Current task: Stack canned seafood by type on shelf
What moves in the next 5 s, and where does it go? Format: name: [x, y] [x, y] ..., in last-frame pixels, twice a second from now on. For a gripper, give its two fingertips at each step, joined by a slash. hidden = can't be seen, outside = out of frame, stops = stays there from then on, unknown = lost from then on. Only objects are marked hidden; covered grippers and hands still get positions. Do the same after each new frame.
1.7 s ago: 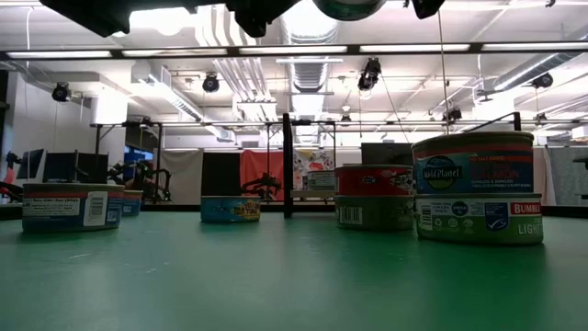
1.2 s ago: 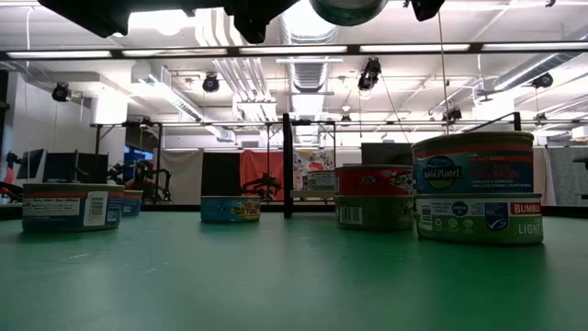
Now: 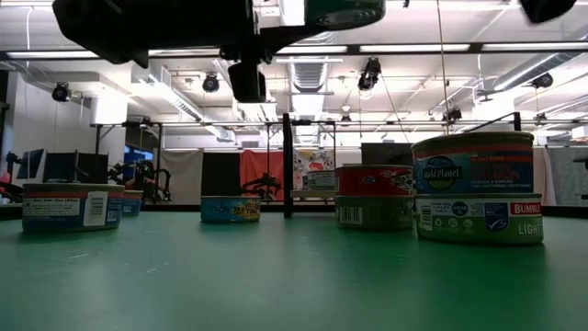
green seafood can: [345, 7] [347, 2] [346, 3] [349, 3] [371, 1] [408, 77] [439, 124] hidden hidden hidden hidden
robot's left gripper: [324, 18]/outside [326, 13]/outside [330, 10]/outside [330, 20]/outside outside [270, 35]/[274, 14] [270, 67]/[275, 61] [261, 73]/[270, 74] [254, 55]/[258, 52] [219, 19]/[214, 5] [218, 19]/[213, 5]
robot's right gripper: outside [386, 6]/outside [370, 9]/outside [364, 11]/outside outside [417, 75]/[416, 74] [448, 120]/[446, 115] [456, 148]/[453, 139] [473, 156]/[468, 147] [469, 161]/[465, 152] [469, 168]/[464, 159]

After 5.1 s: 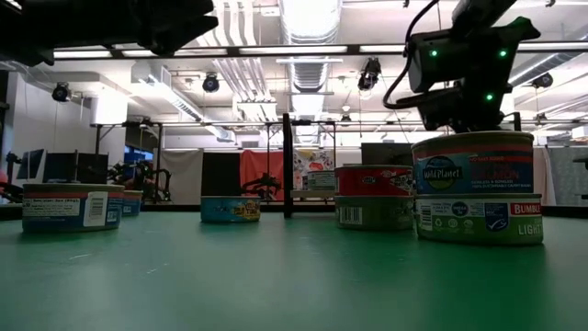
robot's right gripper: [468, 168]/[463, 160] [464, 169]/[460, 161] [467, 172]/[461, 161] [473, 178]/[465, 163] [472, 172]/[469, 158] [465, 166]/[464, 157] [425, 132]/[427, 131] [465, 147]/[465, 147] [470, 159]/[470, 159] [434, 171]/[434, 171] [457, 174]/[457, 174]

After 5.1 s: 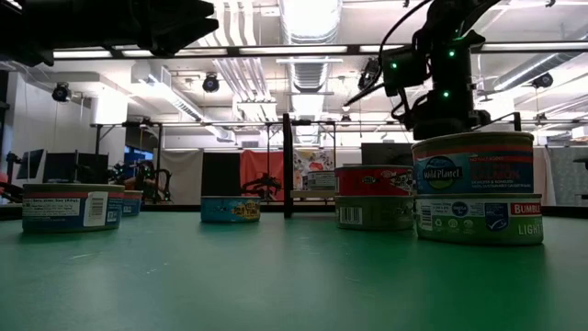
robot's left gripper: [218, 22]/[213, 9] [218, 22]/[213, 9] [218, 23]/[213, 10] [228, 31]/[223, 10] [251, 91]/[252, 63] [216, 152]/[228, 146] [216, 172]/[223, 180] [230, 180]/[231, 181] [228, 193]/[228, 193] [228, 203]/[228, 203] [225, 205]/[225, 205]
robot's right gripper: [460, 174]/[460, 174] [471, 171]/[471, 171] [457, 144]/[457, 144] [384, 87]/[384, 87] [394, 83]/[394, 83] [399, 87]/[399, 87] [406, 107]/[406, 107] [404, 106]/[404, 106] [405, 110]/[405, 110] [411, 122]/[411, 122] [411, 121]/[411, 121]

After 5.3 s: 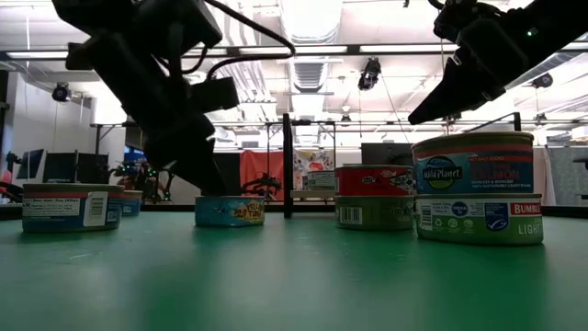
light blue yellowfin tuna can: [230, 211] [228, 212] [226, 212] [224, 210] [213, 199] [202, 188] [206, 189] [210, 190] stops
robot's left gripper: [221, 207]/[221, 207] [221, 199]/[221, 199] [223, 166]/[223, 166] [199, 176]/[199, 176] [192, 196]/[192, 196] [180, 204]/[180, 204] [182, 202]/[182, 202] [180, 204]/[180, 204] stops
robot's right gripper: [411, 121]/[411, 121] [410, 121]/[410, 121] [410, 121]/[410, 121] [408, 119]/[408, 119] [398, 103]/[398, 103] [379, 81]/[379, 82] [363, 61]/[363, 61] [333, 63]/[335, 71] [288, 78]/[299, 93] [270, 103]/[291, 122] [255, 121]/[285, 146]

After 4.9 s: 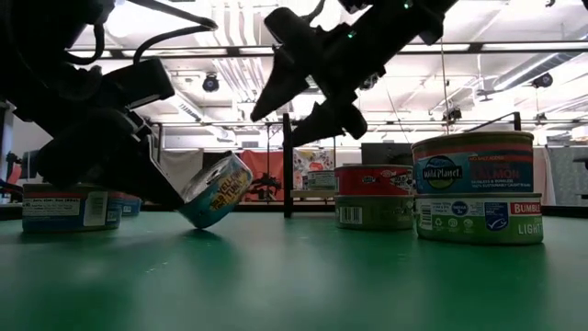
light blue yellowfin tuna can: [214, 189] [212, 189] [214, 190] [216, 191] [218, 192] [218, 192] [217, 191] [212, 190] [205, 189] [203, 181] [228, 151]
robot's left gripper: [179, 205]/[179, 205] [178, 206]/[178, 206] [180, 204]/[180, 204] [181, 204]/[181, 204] [181, 205]/[181, 205] [184, 202]/[184, 202] [185, 201]/[185, 201] [186, 221]/[186, 221] [190, 228]/[190, 228] [194, 224]/[194, 224] [203, 194]/[203, 194]
robot's right gripper: [256, 120]/[285, 145] [242, 126]/[274, 155] [228, 126]/[262, 162] [219, 135]/[254, 168] [217, 148]/[252, 180] [218, 149]/[250, 179] [220, 150]/[249, 178] [218, 149]/[250, 179] [217, 152]/[241, 169] [195, 165]/[216, 176] [219, 158]/[228, 163]

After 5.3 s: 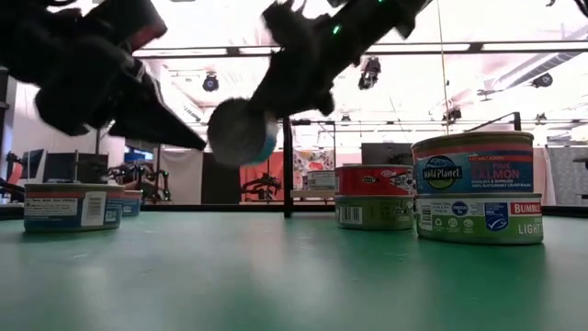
light blue yellowfin tuna can: [243, 132] [297, 97] [346, 72] [334, 26] [315, 31] [315, 38] [316, 42] [318, 41] [317, 44] [299, 50] [270, 48]
robot's left gripper: [203, 146]/[203, 146] [207, 98]/[207, 98] [218, 84]/[218, 84] outside outside [271, 30]/[278, 10] [287, 56]/[288, 30] [321, 50]/[322, 28] [319, 46]/[320, 32] [298, 64]/[298, 46] [275, 66]/[274, 47]
robot's right gripper: [253, 109]/[261, 116] [333, 80]/[339, 92] [359, 52]/[361, 69] [353, 6]/[349, 28] [337, 17]/[333, 37] [336, 19]/[333, 39] [336, 25]/[333, 44] [336, 28]/[333, 47] [336, 26]/[332, 50] outside/[345, 34] [335, 20]/outside

